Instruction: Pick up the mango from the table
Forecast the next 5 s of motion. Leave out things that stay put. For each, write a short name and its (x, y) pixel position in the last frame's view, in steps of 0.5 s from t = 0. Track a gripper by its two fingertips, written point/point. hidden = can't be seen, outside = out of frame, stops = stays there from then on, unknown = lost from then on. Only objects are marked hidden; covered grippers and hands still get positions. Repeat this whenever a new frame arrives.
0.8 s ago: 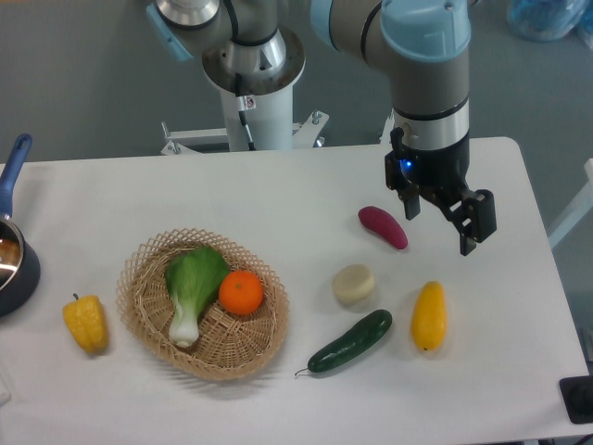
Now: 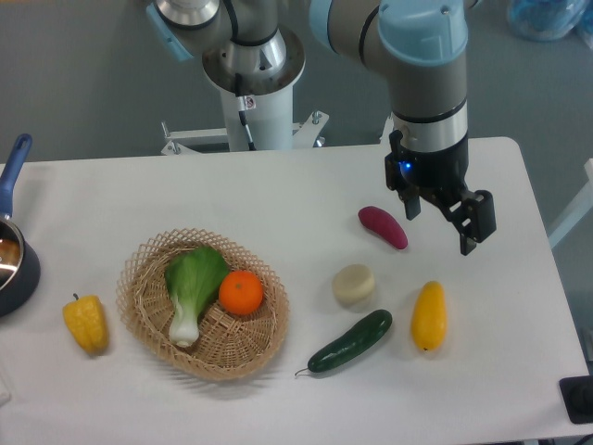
gripper: (467, 248)/(416, 216) (464, 262)/(407, 242) (439, 289)/(380, 272) (421, 317)/(362, 303) (441, 333)/(384, 321) (465, 326)/(411, 314) (463, 319)/(410, 309) (462, 315)/(410, 305) (457, 317)/(406, 307) (454, 319)/(403, 308) (444, 319)/(410, 312)

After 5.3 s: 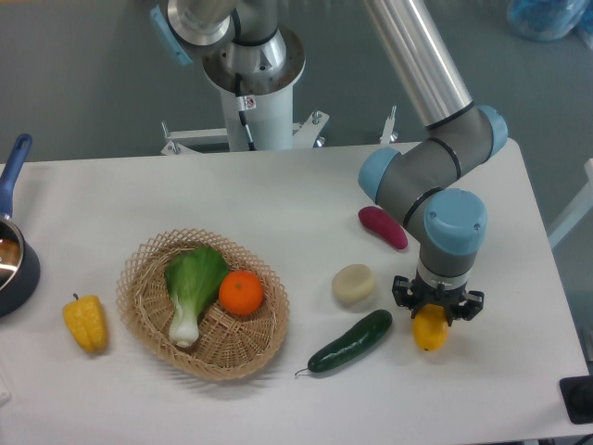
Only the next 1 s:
yellow mango: (431, 318) (437, 325) (391, 311)
gripper: (440, 320)/(420, 316) (449, 326)/(427, 321) (397, 314)/(370, 307)

